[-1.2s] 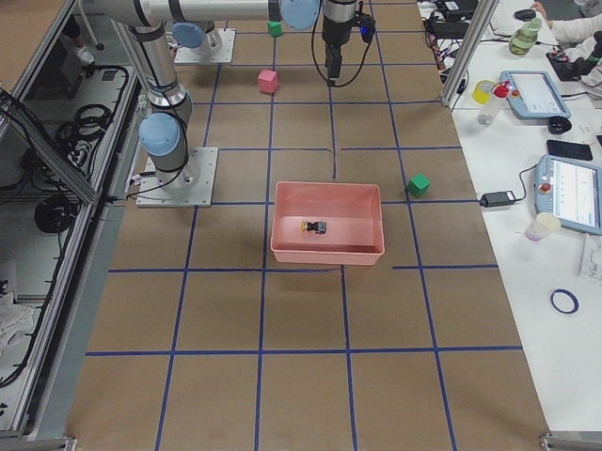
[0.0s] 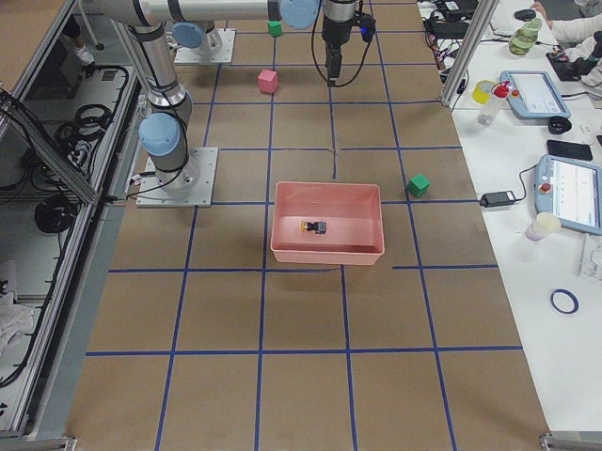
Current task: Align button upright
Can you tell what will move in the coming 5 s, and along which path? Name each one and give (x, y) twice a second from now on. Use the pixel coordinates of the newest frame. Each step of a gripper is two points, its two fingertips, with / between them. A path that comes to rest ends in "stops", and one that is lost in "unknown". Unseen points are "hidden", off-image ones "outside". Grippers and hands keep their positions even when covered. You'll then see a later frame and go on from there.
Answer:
robot's right gripper: (329, 69)/(331, 86) (331, 74)/(332, 92) (335, 91)/(333, 109) (339, 108)/(335, 128) (339, 142)/(338, 163) (337, 171)/(336, 194) (338, 186)/(335, 209) (330, 194)/(327, 217) (326, 207)/(322, 230) (323, 212)/(318, 235) (321, 216)/(318, 239)

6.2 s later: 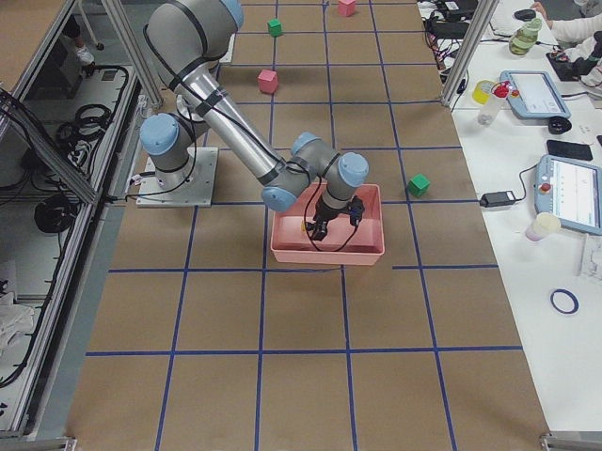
yellow-capped black push button: (314, 227) (315, 228) (316, 229) (320, 219) (326, 198) (331, 170) (332, 137) (331, 120) (331, 108) (332, 99) (332, 91)
robot's right gripper: (315, 221)/(313, 239) (314, 226)/(312, 236) (317, 223)/(316, 234) (320, 214)/(318, 224) (330, 195)/(330, 206) (332, 163)/(331, 172) (333, 132)/(332, 140) (332, 115)/(332, 123) (333, 102)/(332, 109) (334, 94)/(333, 101) (333, 88)/(331, 95)

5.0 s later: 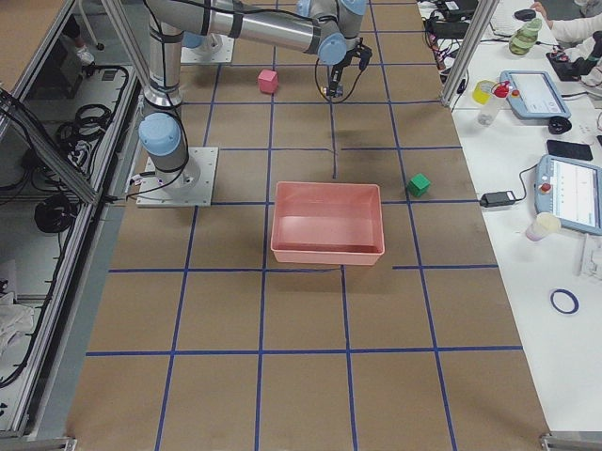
yellow-capped black push button: (332, 91) (332, 90) (332, 90) (333, 89) (336, 93) (340, 96) (342, 95) stops
robot's right gripper: (333, 88)/(331, 95) (334, 87)/(331, 94) (335, 86)/(332, 93) (334, 86)/(331, 93) (337, 90)/(334, 97) (340, 93)/(338, 100) (345, 89)/(343, 96) (346, 89)/(344, 96) (347, 86)/(344, 97) (348, 79)/(345, 96) (343, 81)/(341, 97)

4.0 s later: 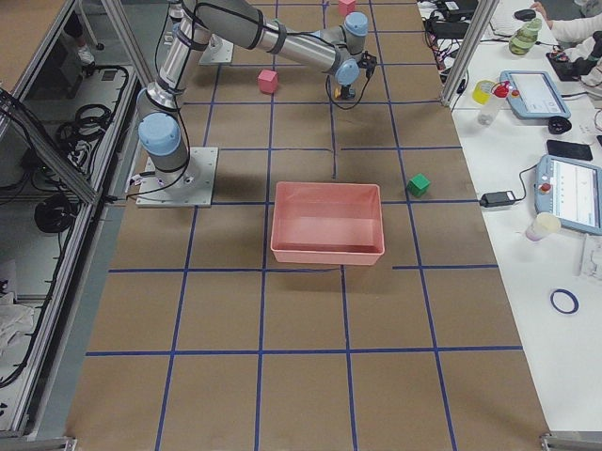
robot's left gripper: outside outside outside outside (319, 24)/(320, 36) (327, 48)/(328, 60) (331, 66)/(332, 78) (338, 78)/(338, 90) (339, 86)/(339, 98) stops
robot's right gripper: (347, 86)/(344, 97) (348, 79)/(345, 96) (342, 81)/(341, 97) (341, 81)/(341, 98) (336, 80)/(336, 98) (329, 79)/(330, 97) (325, 72)/(328, 90) (329, 67)/(331, 85) stops

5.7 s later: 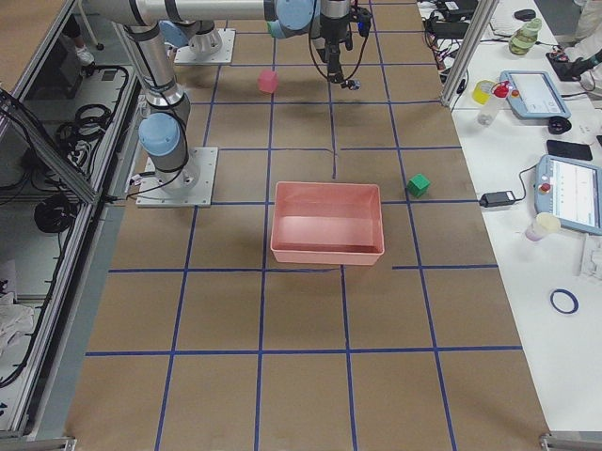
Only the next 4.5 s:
yellow-capped black push button: (350, 84) (343, 85) (335, 87) (328, 89) (329, 93) stops
robot's left gripper: (346, 81)/(347, 86) (325, 79)/(329, 83) (322, 83)/(327, 85) (326, 85)/(332, 87) (325, 89)/(331, 91) (326, 78)/(339, 84) (324, 40)/(334, 47) outside/(317, 5) outside outside

